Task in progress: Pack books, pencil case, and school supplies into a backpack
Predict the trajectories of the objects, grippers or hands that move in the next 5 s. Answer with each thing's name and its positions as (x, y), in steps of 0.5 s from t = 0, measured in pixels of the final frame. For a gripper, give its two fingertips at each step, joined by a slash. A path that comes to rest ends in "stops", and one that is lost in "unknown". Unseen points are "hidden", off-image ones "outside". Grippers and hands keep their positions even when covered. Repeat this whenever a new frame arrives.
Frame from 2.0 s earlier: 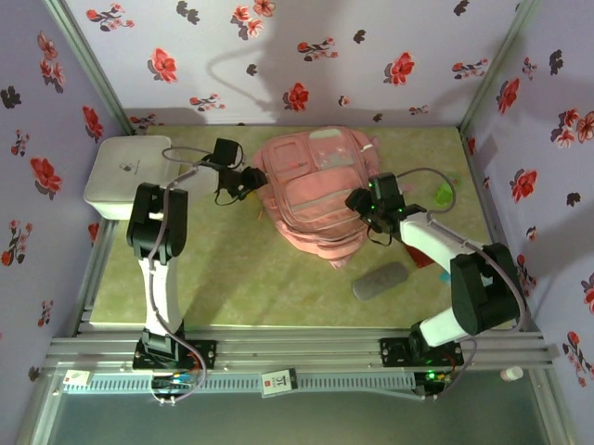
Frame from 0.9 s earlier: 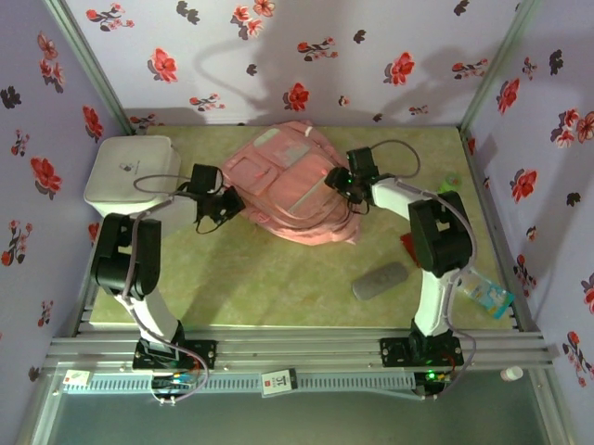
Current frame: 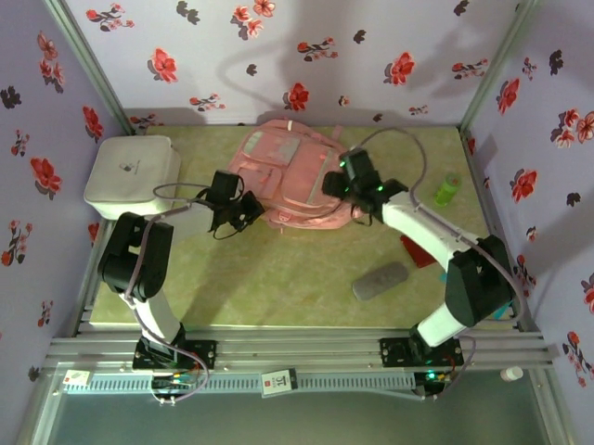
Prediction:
left gripper: (266, 212)/(264, 216) (269, 210)/(266, 214) (271, 209)/(269, 213) (274, 207)/(271, 211) (275, 207)/(272, 210) (275, 207)/(272, 210) (272, 207)/(270, 210) (267, 205)/(264, 208) (254, 194)/(245, 205) (258, 199)/(248, 214) (266, 208)/(259, 219)
right gripper: (324, 187)/(330, 197) (283, 228)/(288, 239) (279, 223)/(285, 235) (275, 217)/(283, 231) (275, 216)/(282, 227) (276, 218)/(281, 224) (294, 224)/(298, 229) (308, 227)/(311, 231) (292, 224)/(294, 234) (281, 221)/(282, 234) (281, 222)/(282, 233)

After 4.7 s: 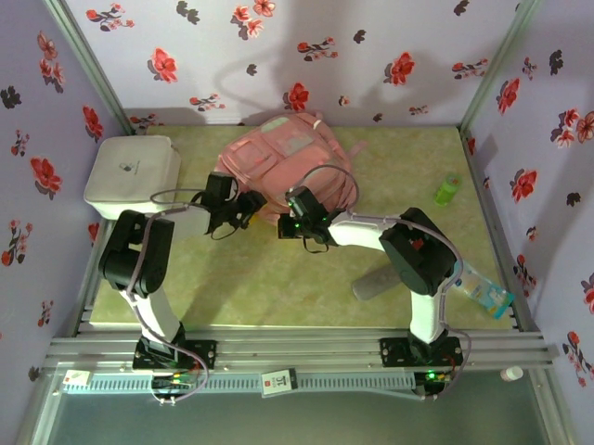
left gripper: (265, 206)/(256, 221) (267, 209)/(261, 219) (269, 212)/(265, 216) (269, 212)/(267, 216) (269, 211)/(266, 215) (253, 202)/(247, 209) (237, 198)/(226, 211) (243, 205)/(234, 220) (249, 209)/(244, 217) (251, 213)/(248, 217) (251, 213)/(249, 217)
right gripper: (279, 221)/(280, 234) (281, 223)/(282, 232) (284, 225)/(285, 231) (303, 227)/(305, 232) (314, 223)/(316, 228) (295, 222)/(296, 232) (263, 221)/(265, 235) (257, 218)/(259, 232) (260, 221)/(262, 230) (277, 222)/(277, 229) (287, 222)/(287, 229)

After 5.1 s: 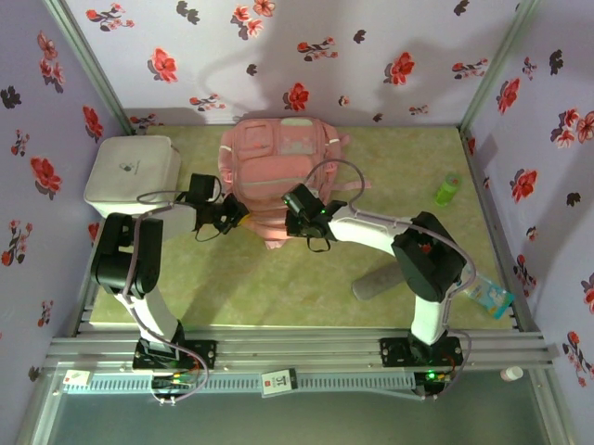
pink backpack: (279, 175) (279, 175) (279, 175) (278, 176) (276, 173) (276, 173) (276, 173) (276, 173) (274, 180) (276, 185) (278, 187)
left gripper: (251, 213)/(249, 217) (251, 213)/(249, 217) (252, 214)/(250, 218) (224, 200)/(212, 213) (228, 198)/(216, 210) (239, 209)/(227, 222) (239, 211)/(231, 220) (238, 214)/(234, 218) (238, 224)/(234, 228) (242, 229)/(234, 234) (259, 219)/(247, 227)
right gripper: (287, 222)/(288, 229) (289, 224)/(290, 230) (303, 223)/(304, 229) (290, 224)/(291, 234) (261, 224)/(262, 232) (261, 224)/(262, 232) (272, 223)/(273, 230) (284, 222)/(285, 228) (304, 213)/(305, 219) (319, 204)/(320, 212) (327, 197)/(330, 208)

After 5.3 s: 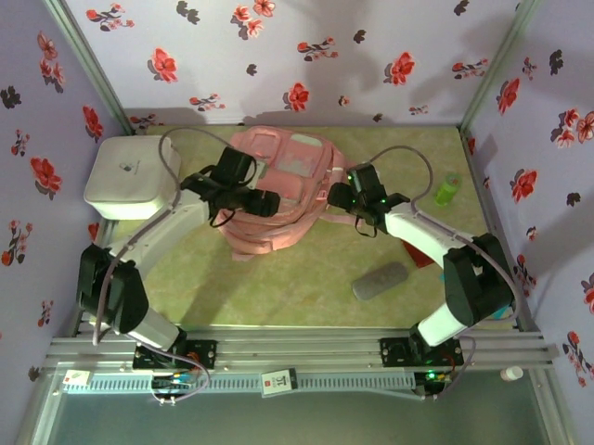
left gripper: (277, 203)/(267, 215) (282, 205)/(273, 215) (287, 206)/(278, 216) (292, 208)/(284, 216) (285, 210)/(280, 214) (283, 211)/(279, 215) (283, 212)/(279, 216) stops
right gripper: (329, 193)/(332, 205) (325, 190)/(329, 201) (322, 187)/(326, 198) (319, 184)/(323, 195) (312, 170)/(316, 181) (306, 170)/(310, 181) (308, 177)/(311, 186) (312, 183)/(313, 190) (315, 185)/(316, 190) (318, 191)/(320, 196) (309, 205)/(310, 211)

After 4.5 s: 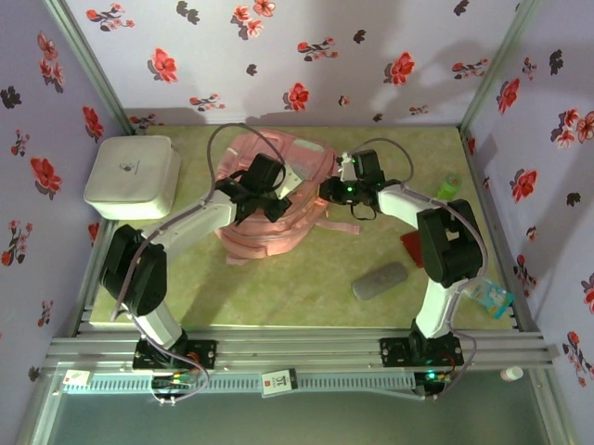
left gripper: (284, 213)/(280, 217) (288, 213)/(284, 216) (291, 212)/(287, 216) (293, 210)/(289, 214) (303, 205)/(299, 209) (298, 205)/(294, 209) (295, 205)/(291, 209) (297, 203)/(291, 210) (301, 198)/(291, 211) (303, 203)/(294, 217) (305, 211)/(297, 223)
right gripper: (318, 191)/(320, 196) (309, 205)/(310, 211) (302, 217)/(304, 223) (308, 217)/(309, 223) (306, 222)/(308, 229) (313, 204)/(323, 221) (312, 190)/(326, 211) (305, 187)/(320, 209) (302, 184)/(316, 207) (301, 186)/(313, 206) (301, 190)/(309, 205)

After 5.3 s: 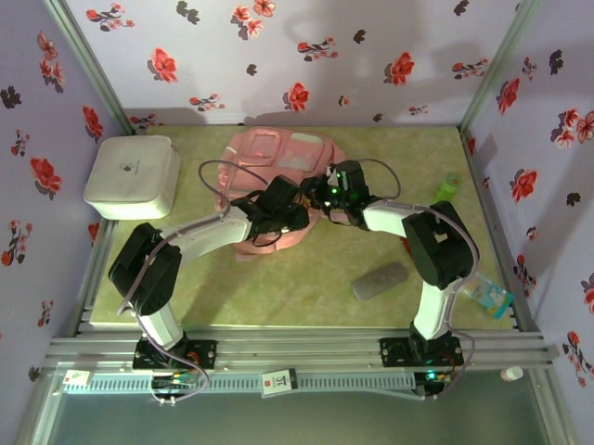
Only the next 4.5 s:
left gripper: (306, 215)/(300, 227) (303, 216)/(299, 223) (300, 216)/(297, 221) (296, 216)/(294, 221) (289, 218)/(286, 223) (275, 223)/(271, 229) (280, 222)/(275, 230) (291, 219)/(283, 230) (286, 226)/(283, 231) (276, 230)/(273, 234)
right gripper: (301, 192)/(307, 205) (300, 193)/(305, 203) (298, 193)/(302, 202) (295, 193)/(300, 201) (290, 194)/(297, 203) (289, 198)/(295, 205) (290, 199)/(295, 206) (290, 199)/(295, 206) (291, 200)/(296, 207) (302, 199)/(307, 206)

